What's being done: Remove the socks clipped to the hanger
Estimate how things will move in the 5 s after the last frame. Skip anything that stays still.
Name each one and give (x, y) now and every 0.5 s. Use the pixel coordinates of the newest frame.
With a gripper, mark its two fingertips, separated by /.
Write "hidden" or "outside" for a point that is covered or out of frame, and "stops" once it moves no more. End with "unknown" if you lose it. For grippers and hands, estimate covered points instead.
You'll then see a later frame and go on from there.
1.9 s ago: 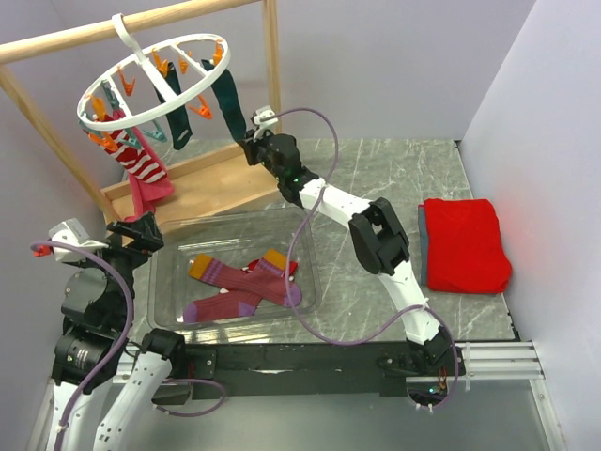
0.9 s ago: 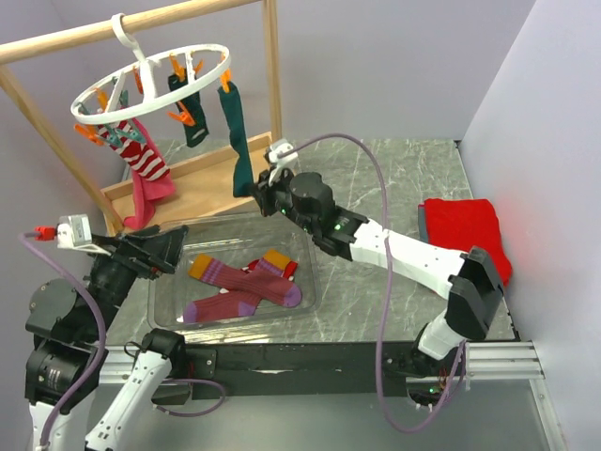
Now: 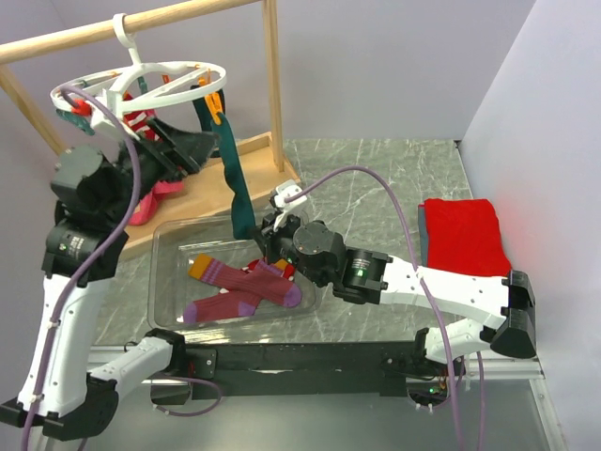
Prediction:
dark green sock: (237, 179) (239, 177) (240, 176) (241, 177) (241, 179) (233, 185) (226, 186) (226, 185) (206, 196) (200, 204) (200, 201)
dark green sock with white marks: (210, 120) (212, 120) (212, 121) (213, 120) (214, 120) (215, 120) (217, 119) (214, 118) (225, 125) stops
red and white striped sock: (150, 137) (150, 135) (147, 135) (143, 135) (146, 133) (155, 132) (154, 132) (155, 132) (165, 134) (178, 137) (177, 137)
pink sock: (157, 168) (160, 166) (158, 166) (156, 164) (159, 163) (166, 162) (166, 162) (167, 162) (171, 162) (178, 163) (178, 163)
robot's left gripper: (195, 142)/(218, 135) (214, 134)/(246, 126) (202, 120)/(234, 108) (206, 111)/(237, 100) (197, 126)/(233, 114) (189, 170)/(218, 164) (226, 182)/(248, 177) (235, 181)/(235, 181) (213, 185)/(213, 185) (203, 191)/(204, 191) (208, 196)/(209, 196)
robot's right gripper: (251, 228)/(251, 228) (255, 225)/(255, 225) (258, 224)/(258, 224) (261, 224)/(261, 224) (262, 227)/(262, 227) (252, 235)/(252, 235) (240, 240)/(241, 239) (235, 248)/(246, 237) (235, 252)/(262, 223) (209, 239)/(222, 206) (197, 238)/(207, 213)

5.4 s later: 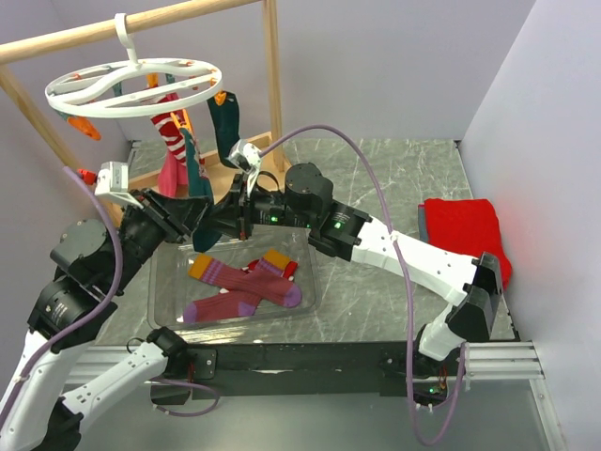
dark green sock: (200, 195) (202, 193) (205, 189) (207, 186) (208, 186) (214, 184) (235, 240) (262, 261) (259, 263) (227, 291) (223, 289)
dark green sock with white marks: (225, 130) (221, 125) (221, 123) (221, 123) (221, 124) (218, 120) (209, 117) (222, 117) (210, 117) (218, 116) (210, 116)
red and white striped sock: (175, 136) (175, 135) (172, 133) (172, 133) (172, 133) (169, 132) (159, 130) stops
robot's left gripper: (203, 197)/(209, 197) (164, 180)/(188, 174) (180, 144)/(209, 134) (176, 128)/(201, 115) (183, 118)/(202, 109) (194, 111)/(194, 111) (186, 124)/(211, 114) (187, 148)/(215, 143) (179, 179)/(204, 177) (168, 194)/(194, 192) (162, 200)/(188, 198)
robot's right gripper: (197, 221)/(197, 221) (198, 220)/(198, 220) (201, 215)/(201, 215) (205, 213)/(205, 213) (205, 214)/(205, 214) (210, 218)/(210, 218) (223, 243)/(223, 243) (251, 256)/(251, 256) (256, 251)/(256, 251) (209, 282)/(217, 284) (212, 285)/(234, 285)

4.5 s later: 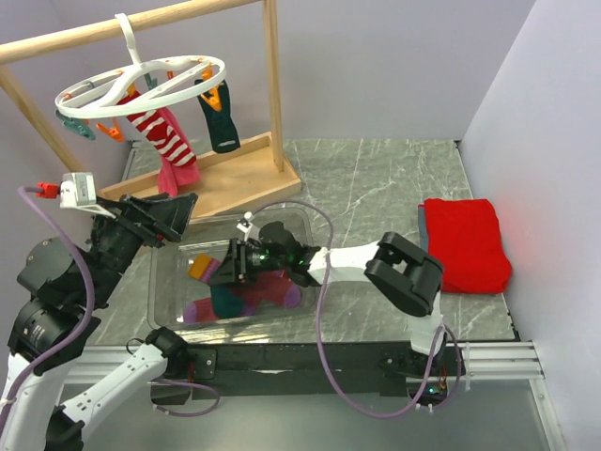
robot's left gripper: (168, 194)/(194, 192) (162, 200)/(188, 198) (163, 209)/(189, 208) (165, 242)/(189, 236) (166, 248)/(191, 238) (164, 244)/(188, 234) (156, 252)/(178, 242) stops
robot's right gripper: (209, 282)/(217, 284) (212, 285)/(234, 285) (238, 261)/(263, 248) (241, 190)/(266, 177) (217, 157)/(241, 145) (221, 145)/(240, 122) (207, 121)/(223, 96) (204, 117)/(218, 94) (201, 116)/(210, 99) (192, 122)/(196, 113) (190, 121)/(198, 104)

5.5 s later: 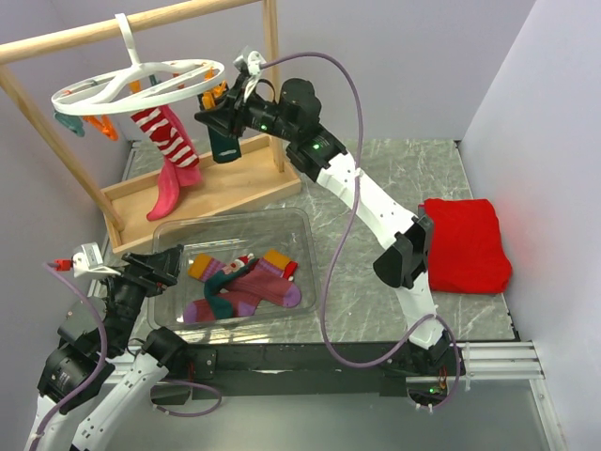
dark green sock with white marks: (221, 126) (226, 131) (227, 134) (219, 132) (226, 132) (220, 132) (226, 132) (233, 130) (236, 141) (236, 166) (228, 182)
white round clip hanger: (138, 88) (130, 91) (129, 91) (129, 91) (130, 91) (130, 91) (130, 91) (131, 91) (128, 91) (123, 91) (121, 91)
red and white striped sock: (165, 133) (184, 135) (189, 137) (174, 133) (178, 134) (177, 134) (178, 134) (180, 134) (187, 138) (192, 144) (194, 147)
pink sock: (176, 163) (186, 163) (197, 163) (191, 159) (197, 159) (197, 159) (198, 159) (199, 159) (202, 159) (204, 162) (207, 165)
robot's left gripper: (158, 253)/(179, 244) (155, 255)/(176, 246) (153, 255)/(173, 246) (153, 255)/(174, 246) (153, 255)/(174, 246) (156, 254)/(177, 244) (159, 253)/(180, 243) (158, 254)/(179, 244) (176, 251)/(197, 243) (197, 233)/(213, 233) (175, 165)/(193, 153)
robot's right gripper: (193, 117)/(197, 110) (150, 146)/(156, 138) (131, 151)/(144, 137) (152, 189)/(177, 157) (220, 177)/(248, 154) (220, 155)/(245, 138) (216, 145)/(230, 134) (228, 145)/(228, 145) (234, 163)/(234, 162) (237, 192)/(237, 192) (235, 205)/(236, 205)

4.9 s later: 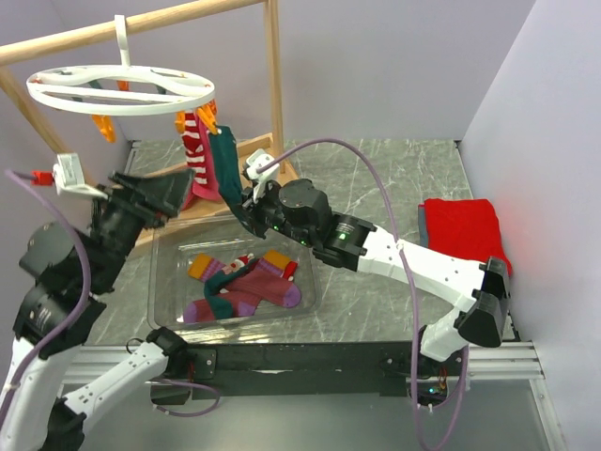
dark green sock with white marks: (229, 180) (223, 185) (218, 190) (213, 192) (206, 191) (203, 190) (205, 191) (207, 193) (206, 193) (206, 197) (207, 199)
robot's left gripper: (175, 177)/(193, 168) (191, 182)/(213, 170) (199, 200)/(221, 189) (217, 190)/(226, 185) (200, 188)/(205, 185) (204, 192)/(206, 191) (205, 193)/(207, 192) (208, 195)/(209, 194) (208, 196)/(210, 195) (207, 207)/(209, 207) (209, 208)/(211, 208)
robot's right gripper: (233, 206)/(233, 205) (227, 213)/(229, 212) (213, 234)/(214, 232) (214, 240)/(215, 237) (224, 209)/(247, 184) (205, 143)/(231, 118) (194, 136)/(214, 116) (190, 129)/(204, 115) (190, 122)/(195, 117) (191, 125)/(195, 120) (189, 126)/(193, 122)

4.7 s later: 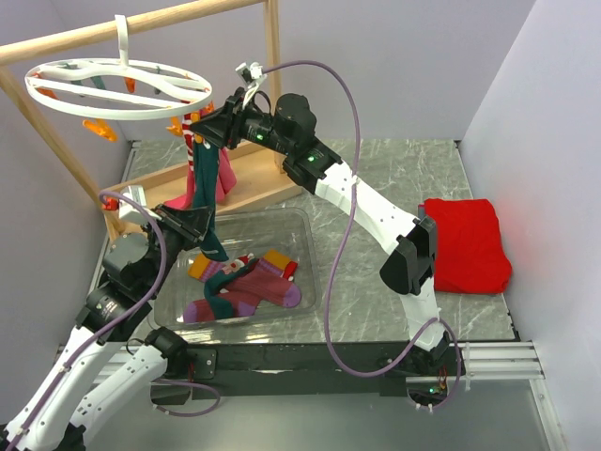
dark green sock with white marks: (207, 199) (207, 200) (207, 201) (206, 202) (205, 203) (203, 204) (204, 207) (209, 229) (201, 250) (218, 265) (239, 270)
robot's left gripper: (208, 208)/(210, 208) (209, 209)/(211, 208) (210, 209)/(211, 209) (208, 211)/(209, 210) (206, 212)/(207, 211) (206, 211)/(207, 211) (207, 213)/(208, 213) (213, 214)/(214, 213) (198, 225)/(199, 224) (222, 242)/(225, 241) (261, 262)/(264, 262)
robot's right gripper: (190, 125)/(195, 121) (185, 125)/(193, 116) (188, 119)/(188, 119) (185, 122)/(190, 118) (180, 129)/(188, 117) (179, 127)/(183, 120) (182, 122)/(182, 121) (184, 121)/(185, 121) (182, 122)/(195, 122) (221, 169)/(244, 167) (274, 200)/(298, 192)

